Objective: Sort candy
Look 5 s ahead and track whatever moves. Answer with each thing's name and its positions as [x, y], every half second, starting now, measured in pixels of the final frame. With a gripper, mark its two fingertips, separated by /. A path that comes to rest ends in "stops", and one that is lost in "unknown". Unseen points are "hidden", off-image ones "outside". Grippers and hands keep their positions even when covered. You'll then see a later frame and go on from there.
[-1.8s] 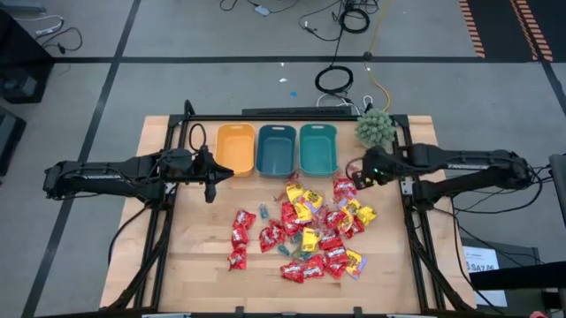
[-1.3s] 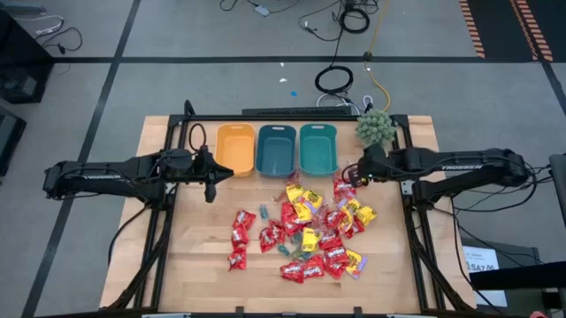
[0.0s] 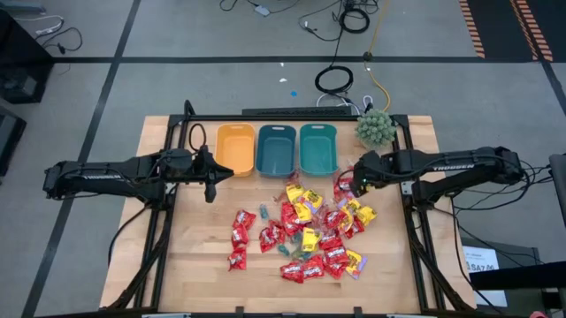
small yellow candy packet: [366, 215] hidden hidden [363, 204] [359, 165] [334, 140] [319, 125] hidden hidden [310, 143] [310, 143]
robot's right gripper: [359, 185]/[374, 178] [367, 205]/[383, 202] [366, 214]/[381, 213] [374, 213]/[375, 213] [358, 157]/[358, 157] [332, 120]/[333, 120] [317, 134]/[319, 133] [317, 135]/[325, 130] [319, 139]/[329, 132] [325, 142]/[335, 135] [351, 154]/[362, 146]

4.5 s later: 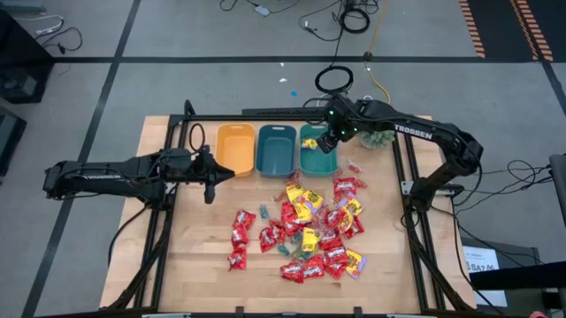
yellow and purple candy packet: [350, 206] [350, 206] [350, 206] [350, 206] hidden [372, 184] [362, 152] [332, 125] [318, 133] [322, 152] [323, 159]
robot's right gripper: [325, 142]/[335, 135] [351, 154]/[362, 146] [356, 189]/[367, 185] [351, 208]/[363, 204] [361, 214]/[364, 213] [375, 203]/[375, 203] [372, 150]/[372, 150] [330, 118]/[330, 117] [332, 136]/[333, 136] [328, 139]/[335, 135] [327, 141]/[336, 136]

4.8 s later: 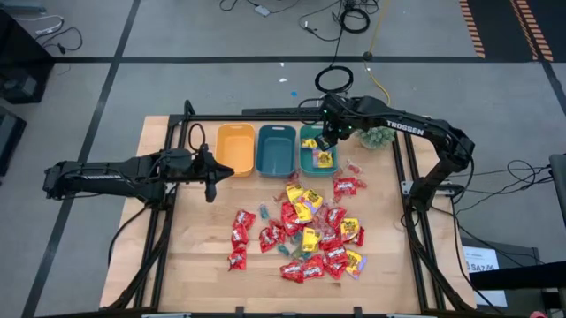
red Skittles packet: [237, 258] [237, 258] [237, 258] [237, 258] [237, 258] [237, 258] [237, 258] [236, 252] [234, 243] [233, 220] [233, 185]
red Skittles packet: [240, 236] [240, 236] [240, 236] [240, 236] [240, 236] [240, 236] [239, 239] hidden hidden hidden [254, 229]
robot's left gripper: [234, 171]/[235, 173] [233, 166]/[234, 168] [230, 159]/[234, 165] [231, 168]/[234, 177] [235, 185]/[240, 195] [241, 216]/[247, 224] [233, 231]/[242, 234] [238, 238]/[239, 238] [241, 224]/[242, 224] [255, 206]/[256, 207] [241, 182]/[241, 183]
robot's right gripper: [327, 140]/[336, 135] [326, 143]/[335, 137] [329, 145]/[337, 139] [347, 174]/[355, 170] [356, 209]/[362, 203] [363, 225]/[367, 217] [365, 228]/[369, 220] [367, 230]/[371, 221] [367, 229]/[370, 221] [365, 226]/[369, 218] [364, 225]/[368, 217]

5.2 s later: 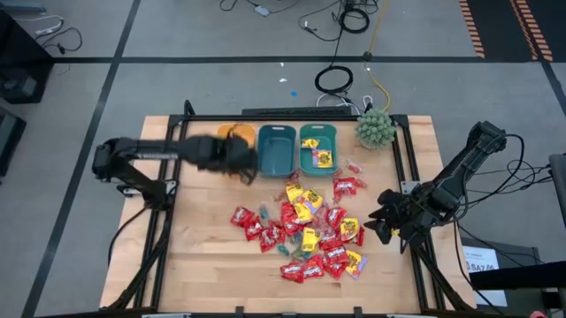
red Skittles packet: [233, 171] [242, 141] stops
red Skittles packet: [242, 216] [242, 216] [242, 216] hidden hidden hidden hidden hidden [245, 207] [230, 158] [234, 144]
robot's left gripper: [237, 159]/[238, 160] [235, 131]/[237, 133] [230, 127]/[234, 131] [235, 134]/[240, 138] [237, 169]/[242, 173] [242, 205]/[247, 208] [240, 217]/[244, 219] [242, 218]/[243, 218] [244, 207]/[244, 207] [227, 160]/[227, 160] [228, 137]/[231, 138]

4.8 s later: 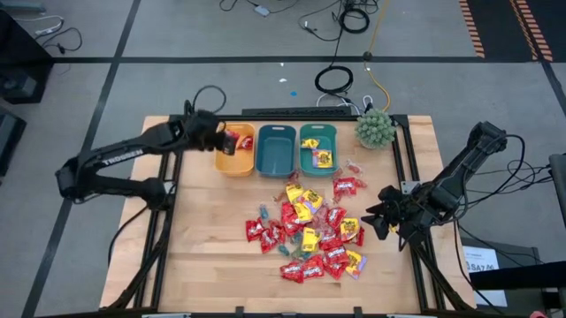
red Skittles packet: [231, 137] [238, 154] stops
red Skittles packet: [255, 230] [255, 230] [255, 230] [255, 230] [255, 230] [255, 230] [255, 225] [255, 220] [249, 193] [237, 155] [234, 151]
robot's left gripper: [229, 139]/[229, 140] [226, 136]/[231, 138] [226, 136]/[232, 138] [236, 153]/[242, 154] [243, 188]/[248, 191] [245, 219]/[251, 223] [254, 233]/[259, 236] [252, 233]/[252, 233] [245, 194]/[245, 194] [233, 144]/[233, 144] [228, 131]/[231, 135]

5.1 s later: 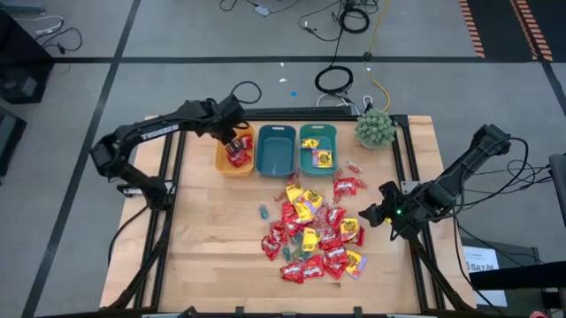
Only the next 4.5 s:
robot's left gripper: [227, 131]/[230, 136] [225, 134]/[229, 140] [230, 138]/[235, 143] [242, 168]/[248, 171] [257, 205]/[264, 206] [260, 217]/[267, 218] [255, 218]/[255, 218] [258, 186]/[258, 186] [267, 133]/[267, 133] [267, 126]/[269, 129]
robot's right gripper: [359, 213]/[366, 211] [358, 211]/[365, 209] [358, 211]/[365, 208] [359, 216]/[365, 212] [361, 224]/[366, 217] [361, 226]/[366, 219] [360, 227]/[365, 220] [358, 222]/[363, 215] stops

